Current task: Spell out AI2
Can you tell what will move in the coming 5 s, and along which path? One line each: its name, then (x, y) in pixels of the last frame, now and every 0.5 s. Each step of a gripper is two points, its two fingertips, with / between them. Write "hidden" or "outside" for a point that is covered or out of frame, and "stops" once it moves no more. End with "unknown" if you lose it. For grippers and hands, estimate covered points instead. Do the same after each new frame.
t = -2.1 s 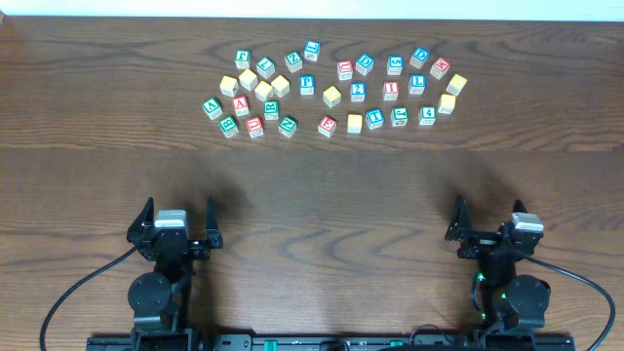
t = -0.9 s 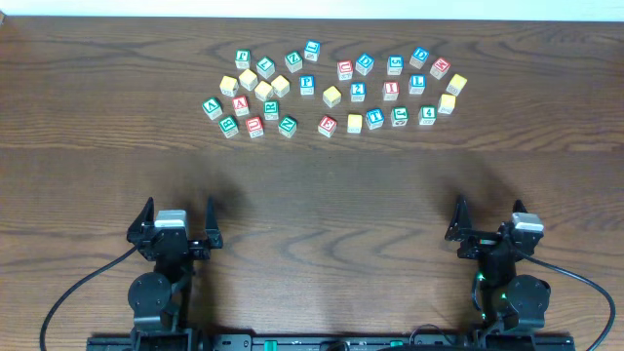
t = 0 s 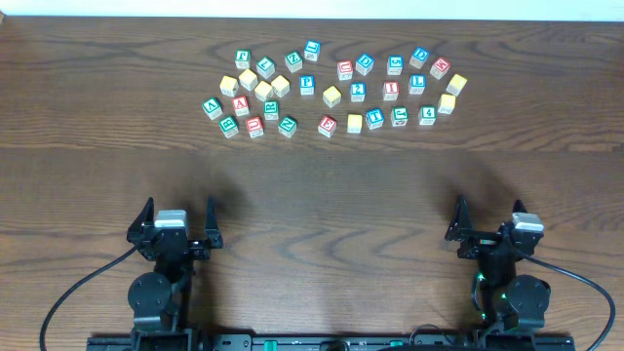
robot's left gripper: (155, 200)/(208, 199) (155, 200)/(208, 199) (155, 200)/(208, 199) (155, 200)/(208, 199) (155, 200)/(208, 199) (155, 200)/(208, 199) (155, 200)/(208, 199) (154, 200)/(208, 199) (153, 200)/(207, 199) (149, 185)/(204, 185) (148, 145)/(204, 147)
robot's right gripper: (461, 196)/(513, 200) (461, 196)/(513, 200) (461, 196)/(513, 200) (461, 196)/(513, 200) (461, 196)/(513, 200) (461, 196)/(513, 200) (461, 195)/(513, 199) (459, 194)/(511, 195) (459, 192)/(512, 192) (462, 182)/(517, 181) (460, 147)/(517, 142)

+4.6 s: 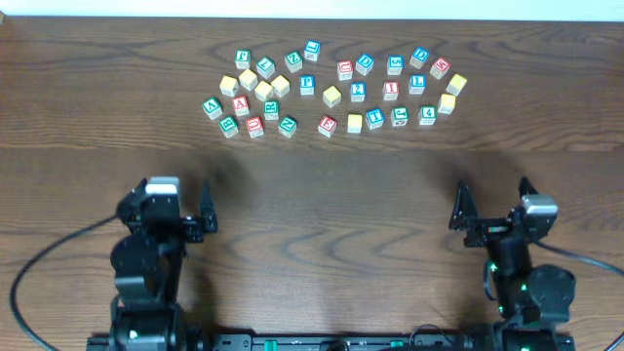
robot's left gripper: (147, 177)/(203, 178) (148, 139)/(204, 142) (150, 110)/(206, 115) (164, 68)/(216, 71) (174, 68)/(222, 69) (180, 71)/(227, 67) (207, 92)/(243, 84) (226, 100)/(252, 94) (229, 104)/(253, 98) (231, 98)/(248, 94) (234, 103)/(247, 100)
robot's right gripper: (461, 178)/(517, 175) (457, 140)/(514, 135) (451, 91)/(505, 86) (439, 44)/(488, 41) (421, 51)/(465, 49) (405, 56)/(447, 53) (406, 64)/(450, 62) (408, 69)/(452, 68) stops

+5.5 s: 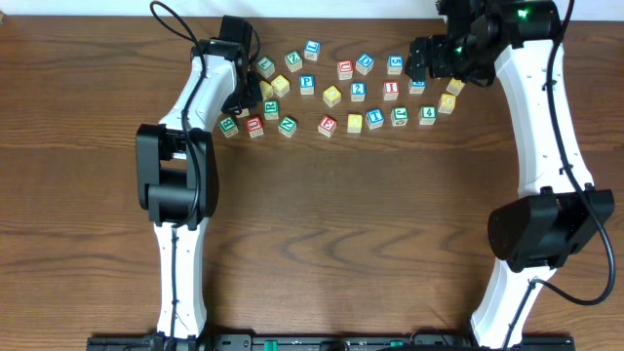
red letter A block: (242, 108) (257, 126) (273, 144) (286, 161) (288, 168) stops
robot's left gripper: (235, 104)/(245, 102) (235, 84)/(247, 83) (266, 139)/(278, 140) (281, 158)/(292, 158) (284, 164)/(294, 164) (282, 166)/(297, 166) (279, 164)/(298, 164) (261, 133)/(282, 131) (190, 111)/(212, 104) (165, 114)/(187, 104) (165, 117)/(188, 107)
robot's right gripper: (406, 69)/(453, 68) (406, 68)/(453, 67) (408, 68)/(456, 67) (409, 69)/(456, 68) (409, 69)/(456, 68) (408, 69)/(456, 67) (408, 69)/(456, 67) (406, 69)/(454, 67) (354, 58)/(396, 56) (368, 61)/(408, 60) (383, 84)/(410, 83)

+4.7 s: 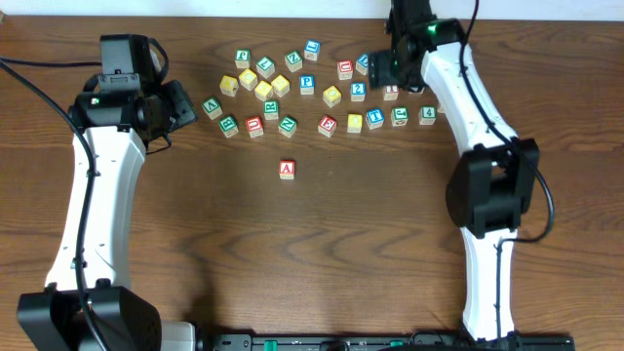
red letter I block: (391, 91) (391, 91) (391, 91) (391, 91) (393, 91) (382, 107) (353, 133) (324, 163) (314, 168) (310, 175) (309, 175)
robot's right gripper: (375, 80)/(409, 79) (382, 82)/(407, 81) (380, 83)/(403, 81) (382, 88)/(399, 87) (386, 89)/(396, 88) (392, 76)/(402, 75) (341, 132)/(351, 129) (315, 162)/(325, 161) (308, 165)/(318, 164) (301, 171)/(319, 169) (300, 170)/(314, 168)

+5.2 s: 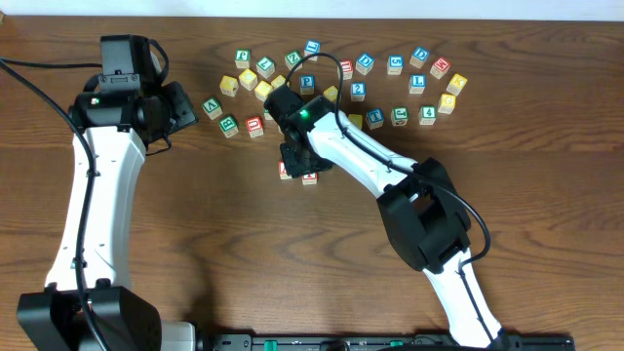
robot's right gripper: (299, 170)/(315, 166) (305, 169)/(315, 167) (302, 162)/(310, 161) (302, 159)/(316, 158) (298, 113)/(321, 111) (315, 79)/(339, 78) (324, 78)/(348, 78) (356, 66)/(382, 67) (353, 77)/(379, 78) (348, 81)/(373, 81) (348, 85)/(370, 85)

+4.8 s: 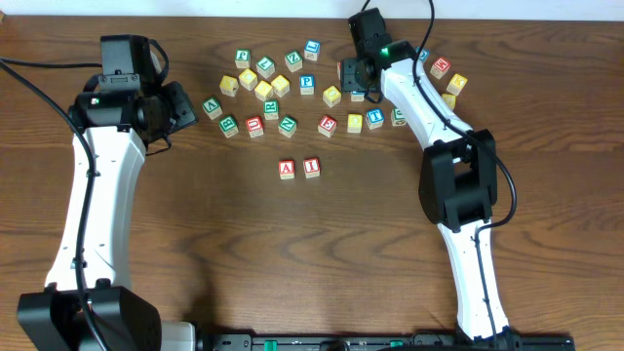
blue number 2 block: (358, 92) hidden hidden hidden (352, 152) (341, 163) (338, 168) stops
robot's right gripper: (347, 79)/(372, 79) (353, 88)/(365, 88) (356, 87)/(366, 87) (361, 97)/(372, 96) (344, 157)/(354, 156) (331, 166)/(340, 164) (329, 166)/(343, 164) (331, 165)/(341, 164) (329, 161)/(338, 161) stops

